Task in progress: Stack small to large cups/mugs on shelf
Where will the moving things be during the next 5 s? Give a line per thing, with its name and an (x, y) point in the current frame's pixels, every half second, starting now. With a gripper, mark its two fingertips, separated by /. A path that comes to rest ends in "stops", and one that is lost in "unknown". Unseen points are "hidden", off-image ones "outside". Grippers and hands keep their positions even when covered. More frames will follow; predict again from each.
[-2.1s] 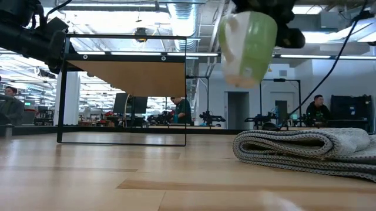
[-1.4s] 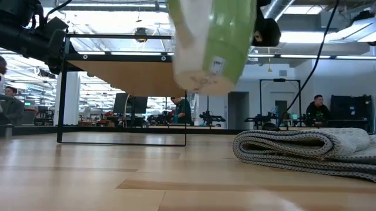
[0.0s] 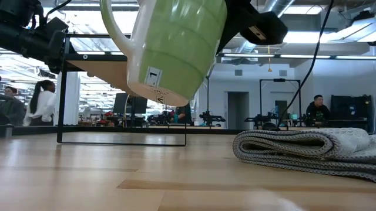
green and white mug: (170, 39) (161, 63) (152, 87) (145, 89) (135, 88) (125, 86) (120, 89) (105, 87) (79, 80) (74, 80) (80, 83)
robot's right gripper: (199, 56)/(201, 57) (183, 73)/(185, 74) (189, 93)/(191, 94) (186, 94)/(191, 96) (181, 92)/(185, 94) (171, 88)/(179, 91) (168, 87)/(176, 90) (154, 78)/(181, 92) (118, 47)/(159, 76) (120, 38)/(164, 71) (124, 35)/(170, 69)

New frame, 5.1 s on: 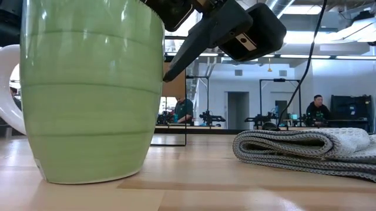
robot's left gripper: (95, 68)/(96, 66) (95, 68)/(96, 66) (95, 68)/(96, 66) (95, 68)/(96, 66) (95, 68)/(96, 66) (95, 68)/(96, 66) (95, 68)/(96, 66) (95, 68)/(96, 67) (95, 69)/(96, 67) (97, 31)/(96, 28) outside
robot's right gripper: (124, 35)/(170, 69) (141, 28)/(181, 58) outside outside outside (264, 3)/(267, 8) (290, 19)/(290, 25) (290, 43)/(291, 46) (286, 57)/(288, 60) (285, 62)/(287, 65) (285, 64)/(288, 66)

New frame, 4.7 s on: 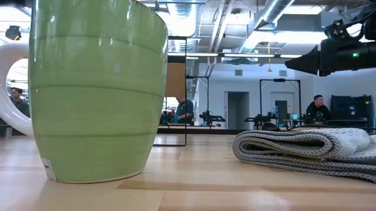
robot's left gripper: outside outside outside outside outside outside outside (37, 18)/outside (51, 36)/(45, 22) (52, 39)/(43, 23) (44, 45)/(25, 13)
robot's right gripper: (285, 64)/(287, 66) (285, 64)/(288, 66) (286, 66)/(289, 67) (285, 74)/(288, 75) (283, 90)/(287, 91) stops

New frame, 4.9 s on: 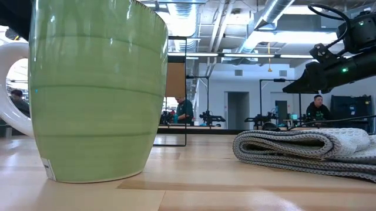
green and white mug: (88, 84) (88, 84) (88, 84) (91, 84) (94, 84) (97, 85) (108, 85) (112, 85) (120, 90) (125, 92) (126, 84)
robot's left gripper: (44, 46)/(28, 17) (31, 48)/outside (44, 63)/outside (59, 67)/(24, 34) (57, 74)/(30, 47) (58, 83)/(34, 62) (75, 85)/(51, 65) (72, 83)/(56, 70) (72, 77)/(64, 70) (74, 74)/(70, 71) (77, 67)/(72, 63)

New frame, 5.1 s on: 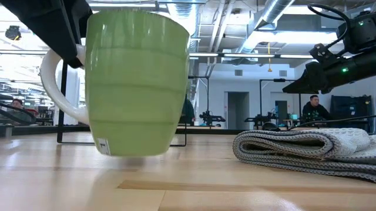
green and white mug: (126, 81) (121, 52) (116, 23) (116, 0) (129, 1) (141, 8) (147, 29) (152, 50) (153, 56) stops
robot's left gripper: (76, 62)/(72, 59) (77, 41)/(72, 36) (61, 0)/outside outside outside (122, 1)/outside (130, 25)/(130, 23) (135, 48)/(134, 47) (138, 55)/(137, 54) stops
robot's right gripper: (283, 90)/(287, 92) (283, 90)/(287, 92) (283, 90)/(287, 92) (283, 90)/(287, 92) (283, 90)/(287, 92) (283, 90)/(287, 92) (283, 95)/(287, 96) (283, 97)/(287, 99) stops

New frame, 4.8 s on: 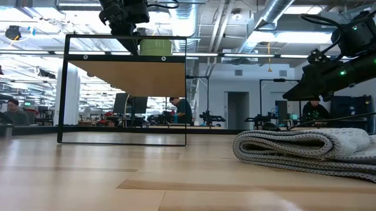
robot's left gripper: (137, 57)/(136, 55) (137, 58)/(136, 57) (139, 57)/(137, 56) (141, 57)/(139, 54) (140, 60)/(137, 57) (137, 49)/(134, 44) (141, 4)/outside outside (88, 11)/outside (88, 27)/(82, 17) (88, 30)/(83, 21)
robot's right gripper: (283, 97)/(287, 99) (283, 97)/(287, 99) (283, 97)/(287, 99) (283, 97)/(287, 99) (283, 97)/(287, 99) (283, 97)/(287, 99) (283, 97)/(287, 99) (282, 97)/(286, 99) (280, 88)/(282, 93) (280, 40)/(278, 51) (330, 18)/(331, 36)

